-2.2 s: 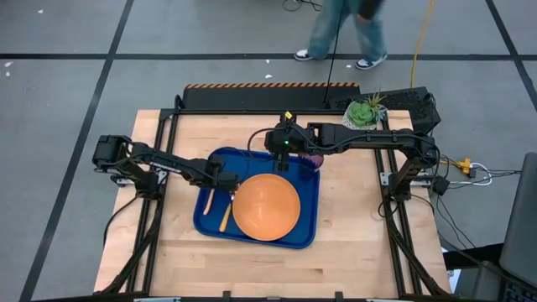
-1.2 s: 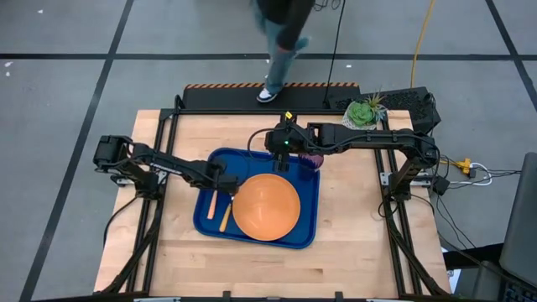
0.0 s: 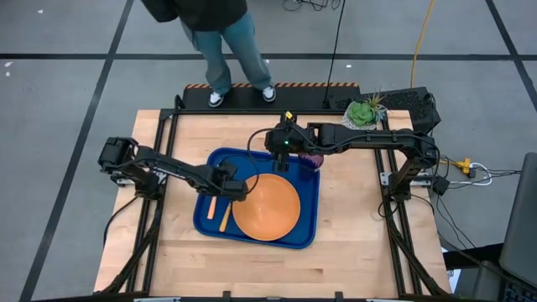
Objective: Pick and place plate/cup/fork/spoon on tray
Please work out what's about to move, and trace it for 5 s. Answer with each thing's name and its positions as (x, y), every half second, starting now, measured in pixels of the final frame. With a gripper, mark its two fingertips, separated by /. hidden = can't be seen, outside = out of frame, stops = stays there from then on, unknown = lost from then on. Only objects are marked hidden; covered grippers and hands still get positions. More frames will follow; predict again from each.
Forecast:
robot's left gripper: (226, 177)/(235, 182) (228, 178)/(237, 184) (225, 176)/(234, 181) (228, 179)/(237, 185) (228, 177)/(236, 183) (225, 174)/(233, 180) (224, 172)/(232, 178) (221, 170)/(230, 175) (228, 171)/(237, 177) (232, 172)/(240, 179) (238, 173)/(246, 179)

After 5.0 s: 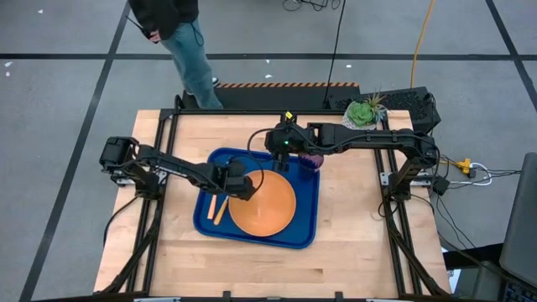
robot's left gripper: (238, 173)/(246, 179) (234, 178)/(242, 184) (233, 185)/(241, 190) (239, 188)/(247, 194) (235, 176)/(243, 182) (241, 173)/(249, 180) (242, 179)/(250, 185) (241, 180)/(249, 186) (242, 167)/(250, 174) (239, 157)/(247, 164) (241, 149)/(248, 157)

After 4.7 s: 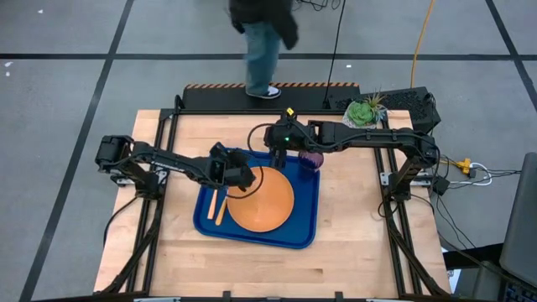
blue tray: (257, 197) (257, 197) (257, 197) (257, 197) (257, 197) (257, 197) (257, 197) (257, 197) (257, 196) (262, 192) (268, 195)
orange plate: (260, 199) (260, 199) (260, 199) (260, 199) (260, 199) (260, 199) (260, 199) (260, 199) (261, 197) (265, 194) (271, 196)
purple cup: (310, 163) (310, 163) (310, 163) (310, 163) (310, 163) (310, 163) (310, 163) (310, 163) (309, 159) (311, 155) (319, 157)
orange-handled spoon: (225, 200) (225, 200) (225, 200) (225, 200) (225, 200) (225, 200) (225, 200) (225, 200) (226, 199) (230, 197) (236, 200)
robot's left gripper: (239, 151)/(246, 158) (244, 146)/(251, 155) (246, 138)/(253, 146) (243, 131)/(250, 140) (234, 127)/(241, 137) (223, 116)/(230, 126) (220, 111)/(227, 121) stops
robot's right gripper: (265, 144)/(267, 133) (254, 147)/(256, 136) (255, 148)/(257, 137) (269, 171)/(270, 160) (273, 188)/(275, 177) (284, 221)/(286, 211) (299, 257)/(301, 246) (299, 254)/(301, 243) (305, 244)/(308, 234) (312, 237)/(315, 228) (319, 240)/(321, 231)

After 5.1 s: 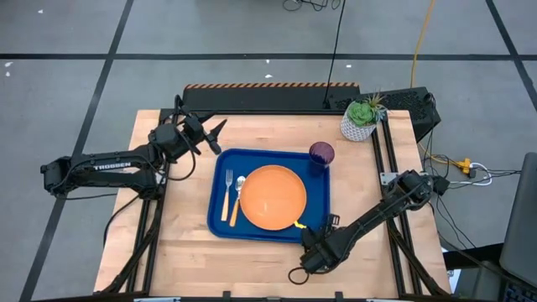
robot's right gripper: (322, 241)/(324, 232) (325, 240)/(326, 231) (324, 240)/(324, 231) (316, 247)/(317, 240) (315, 246)/(316, 239) (303, 251)/(304, 241) (306, 248)/(308, 237) (308, 247)/(309, 240) (310, 247)/(311, 240) stops

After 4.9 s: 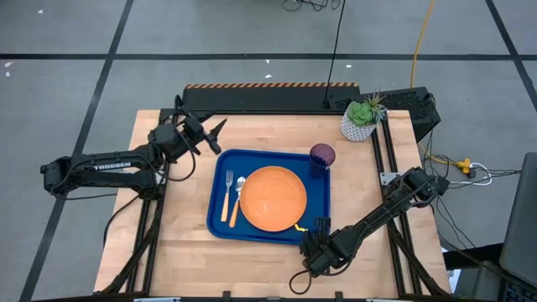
robot's right gripper: (313, 244)/(313, 238) (313, 243)/(313, 240) (314, 243)/(314, 241) (317, 245)/(317, 243) (314, 245)/(314, 237) (295, 237)/(293, 228) (294, 233)/(293, 226) (296, 231)/(296, 225) (304, 230)/(304, 224) (302, 226)/(302, 220) (304, 226)/(304, 219)

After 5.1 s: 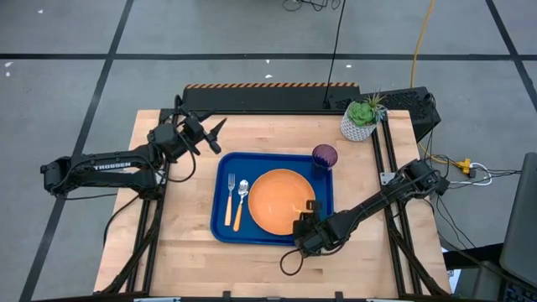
robot's left gripper: (218, 109)/(226, 118) (218, 109)/(226, 118) (212, 112)/(219, 123) (214, 126)/(218, 138) (211, 130)/(215, 142) (204, 128)/(209, 139) stops
robot's right gripper: (303, 227)/(303, 220) (296, 229)/(297, 222) (265, 226)/(264, 219) (243, 215)/(242, 208) (238, 200)/(237, 193) (239, 184)/(239, 178) stops

